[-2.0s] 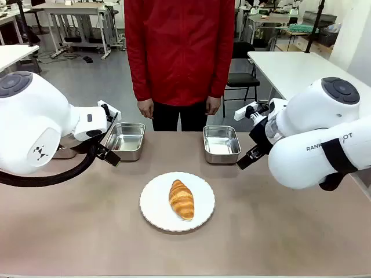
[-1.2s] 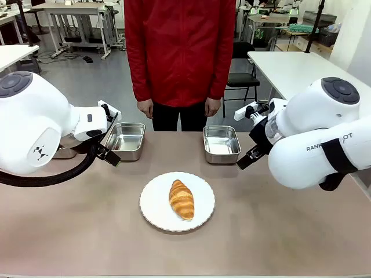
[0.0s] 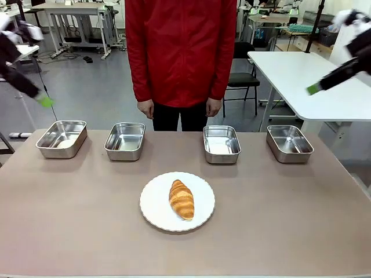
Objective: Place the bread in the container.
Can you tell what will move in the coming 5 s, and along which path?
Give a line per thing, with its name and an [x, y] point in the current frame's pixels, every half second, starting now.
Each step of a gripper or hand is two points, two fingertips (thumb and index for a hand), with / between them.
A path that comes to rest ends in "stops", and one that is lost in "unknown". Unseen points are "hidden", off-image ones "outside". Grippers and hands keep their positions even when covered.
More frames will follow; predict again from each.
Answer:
robot's left gripper: [49, 106]/[39, 97] outside outside outside outside outside stops
robot's right gripper: [325, 82]/[309, 91] [361, 84]/[353, 94] [358, 83]/[348, 94] outside/[365, 86] outside stops

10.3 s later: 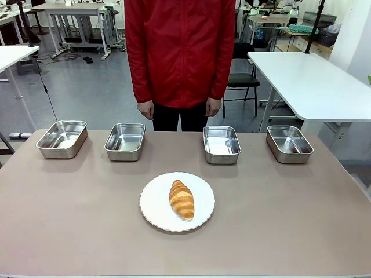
hand on the left: [152, 117]/[152, 120] [152, 117]/[152, 120] [152, 117]/[152, 120] [151, 117]/[151, 120] [127, 114]/[124, 119] [80, 109]/[71, 116] [82, 111]/[71, 119] stops
hand on the right: [207, 113]/[206, 116] [207, 113]/[206, 116] [207, 113]/[205, 116] [206, 113]/[205, 116] [206, 113]/[205, 116] [208, 113]/[207, 116] [218, 112]/[217, 114] [225, 110]/[224, 113] [225, 110]/[223, 114] [215, 114]/[214, 116] [208, 115]/[206, 118]
robot's left gripper: outside outside outside outside outside outside outside outside outside outside [60, 53]/[43, 55]

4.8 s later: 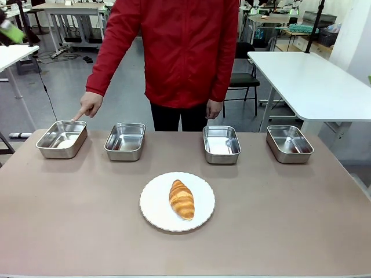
robot's left gripper: [18, 38]/[10, 41] [101, 78]/[78, 79] [94, 70]/[72, 72] [157, 114]/[130, 116] [180, 153]/[148, 153] [185, 159]/[152, 160] [191, 175]/[158, 181] [205, 189]/[173, 194] [202, 197]/[172, 201] [199, 199]/[170, 202] [195, 200]/[172, 203]

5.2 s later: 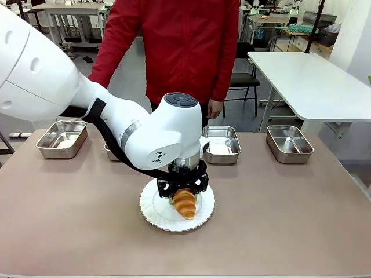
golden croissant: [184, 200] [185, 200] [183, 194] [147, 158] [126, 140] [116, 135] [83, 129] [61, 127] [64, 133] [68, 140] [68, 140]
robot's left gripper: [193, 201]/[174, 203] [193, 200]/[175, 202] [191, 194]/[173, 196] [159, 153]/[142, 154] [134, 141]/[119, 142] [132, 139]/[116, 140] [94, 123]/[79, 123] [72, 128]/[58, 125] [75, 129]/[58, 127] [74, 127]/[52, 124] [73, 125]/[52, 122]

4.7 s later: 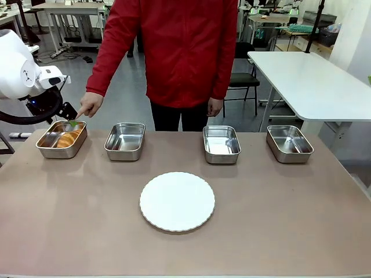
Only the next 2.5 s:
hand on the left: [84, 112]/[75, 119] [86, 108]/[77, 114] [122, 114]/[121, 118] [151, 112]/[149, 115] stops
robot's left gripper: [73, 126]/[52, 123] [73, 126]/[52, 123] [74, 126]/[52, 123] [73, 126]/[52, 123] [39, 119]/[11, 118] [18, 130]/outside

